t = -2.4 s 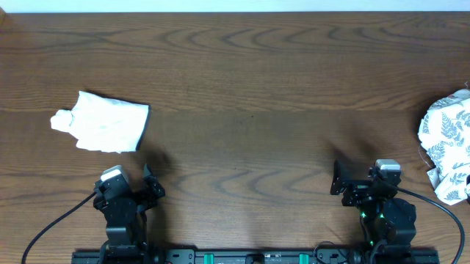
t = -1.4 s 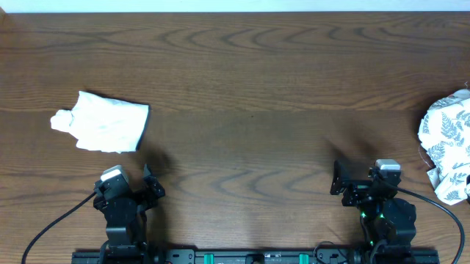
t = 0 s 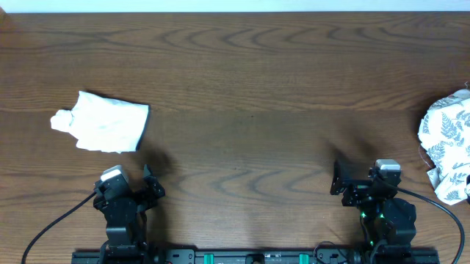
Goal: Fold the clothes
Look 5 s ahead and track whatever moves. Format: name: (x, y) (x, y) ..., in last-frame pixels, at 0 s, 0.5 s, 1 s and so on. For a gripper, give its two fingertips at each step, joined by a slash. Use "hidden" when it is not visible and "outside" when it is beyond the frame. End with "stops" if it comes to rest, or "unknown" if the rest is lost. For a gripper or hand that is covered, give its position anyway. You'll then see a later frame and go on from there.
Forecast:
white fern-print garment: (449, 144) (449, 144) (449, 144) (449, 144) (449, 144) (449, 144) (449, 144) (449, 144) (449, 144) (447, 144) (357, 89)
robot's right gripper: (337, 161)/(374, 162) (340, 155)/(376, 157) (336, 149)/(370, 150) (344, 105)/(385, 109) (374, 107)/(415, 121) (419, 110)/(458, 129) (430, 127)/(435, 130) (438, 88)/(448, 93) (413, 115)/(449, 132) (435, 118)/(435, 118) (360, 31)/(360, 31)

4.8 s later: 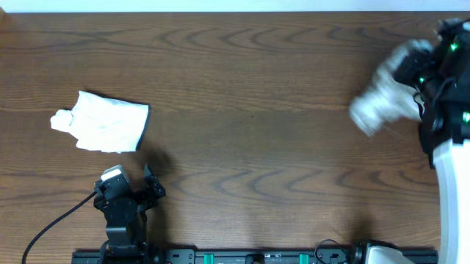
white fern-print garment: (400, 89) (319, 96) (320, 105) (381, 100) (381, 96) (366, 92) (352, 89) (318, 97) (279, 109) (272, 111) (273, 111)
robot's left gripper: (114, 180)/(149, 166) (114, 180)/(149, 166) (114, 180)/(149, 166) (114, 179)/(149, 166) (114, 180)/(149, 166) (114, 179)/(149, 166) (114, 179)/(149, 166) (114, 179)/(149, 166) (114, 179)/(149, 166) (115, 179)/(150, 165) (139, 173)/(167, 162)
robot's right gripper: (404, 44)/(404, 44) (309, 41)/(309, 41) (348, 39)/(348, 39) outside outside outside outside (236, 32)/(242, 30) (237, 57)/(263, 43) (291, 71)/(321, 66) (313, 82)/(325, 82)

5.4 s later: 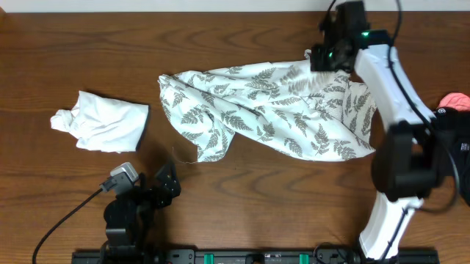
white fern-print garment: (273, 111) (288, 102) (309, 101) (312, 103) (311, 104) (310, 104) (308, 105) (301, 103) (296, 105) (293, 109) (292, 110)
robot's left gripper: (146, 172)/(173, 163) (153, 172)/(180, 164) (156, 162)/(185, 158) (168, 140)/(198, 134) (185, 98)/(216, 97) (197, 100)/(225, 101) (209, 102)/(210, 102) (134, 32)/(135, 32) (109, 61)/(120, 60) (189, 92)/(208, 89) (214, 107)/(226, 105)
robot's right gripper: (314, 54)/(314, 54) outside outside (370, 10)/(370, 10) (352, 17)/(352, 17) (348, 23)/(348, 23) (347, 28)/(347, 28) (403, 24)/(403, 24) (418, 15)/(419, 15) (373, 46)/(418, 53) (359, 62)/(400, 70)

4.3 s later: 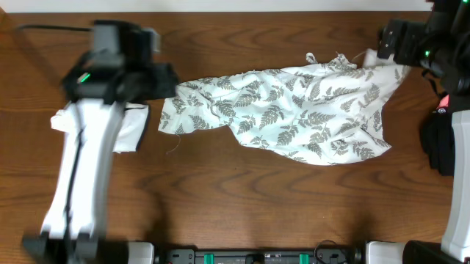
white fern-print garment: (294, 109) (292, 110) (291, 111) (249, 119) (210, 126) (214, 127) (215, 127) (242, 117) (298, 104) (351, 103) (342, 101)
robot's left gripper: (164, 83)/(185, 82) (210, 105)/(230, 102) (215, 106)/(216, 106) (157, 18)/(158, 18) (156, 33)/(157, 33) (167, 37)/(168, 37) (167, 37)/(168, 37) (164, 39)/(165, 39) (146, 36)/(189, 39) stops
robot's right gripper: (378, 34)/(424, 39) (361, 57)/(404, 64) (354, 70)/(394, 78) (347, 79)/(385, 86) (297, 114)/(325, 114) (267, 140)/(286, 136) (272, 142)/(272, 142) (309, 92)/(309, 92) (441, 36)/(441, 36) outside (303, 19)/(303, 19)

